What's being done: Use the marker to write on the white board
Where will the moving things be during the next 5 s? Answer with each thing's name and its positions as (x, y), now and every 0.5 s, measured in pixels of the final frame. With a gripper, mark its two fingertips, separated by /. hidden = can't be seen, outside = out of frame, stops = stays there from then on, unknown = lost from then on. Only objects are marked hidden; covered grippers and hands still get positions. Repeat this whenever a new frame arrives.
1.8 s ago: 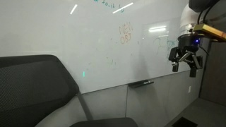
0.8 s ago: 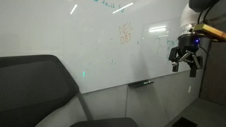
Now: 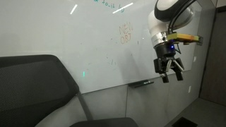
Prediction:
gripper: (180, 80)/(167, 83) (164, 75)/(154, 79) (156, 86)/(146, 91) (157, 92)/(149, 100) (161, 93)/(154, 102) (161, 93)/(154, 102) (159, 100)/(151, 108) (153, 110)/(145, 118) (150, 120)/outside (143, 123)/outside (137, 125)/outside

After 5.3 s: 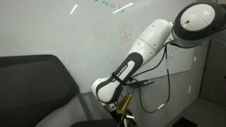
gripper: (136, 125)/outside outside (141, 122)/outside (135, 117)/outside (131, 119)/outside (129, 126)/outside outside (124, 124)/outside (120, 124)/outside (117, 122)/outside (117, 123)/outside

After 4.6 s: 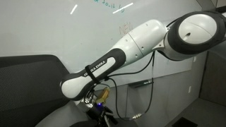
gripper: (117, 123)/outside (118, 123)/outside (115, 126)/outside outside outside outside outside outside outside (115, 122)/outside (119, 106)/(118, 110)

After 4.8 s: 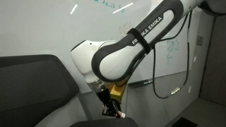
red and white marker: (120, 114) (117, 94) (113, 75) (111, 65) (111, 62) (110, 59) (112, 59) (115, 59) (116, 57) (117, 53) (118, 50)
gripper: (119, 112)/(118, 116) (116, 94)/(115, 97) (112, 70)/(110, 73) (112, 62)/(111, 65) (113, 61)/(112, 63) (111, 58)/(110, 61) (110, 57)/(108, 60) (116, 58)/(114, 61) (118, 55)/(117, 58) (119, 51)/(117, 54) (119, 47)/(118, 50)

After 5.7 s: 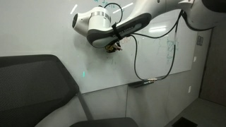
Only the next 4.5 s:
red and white marker: (119, 49) (117, 51) (113, 56) (115, 64) (118, 84) (112, 112) hidden hidden hidden hidden
gripper: (120, 46)/(119, 49) (117, 49)/(116, 51) (113, 53)/(112, 56) (115, 63)/(114, 65) (118, 82)/(118, 85) (111, 112)/(110, 115) outside outside outside outside

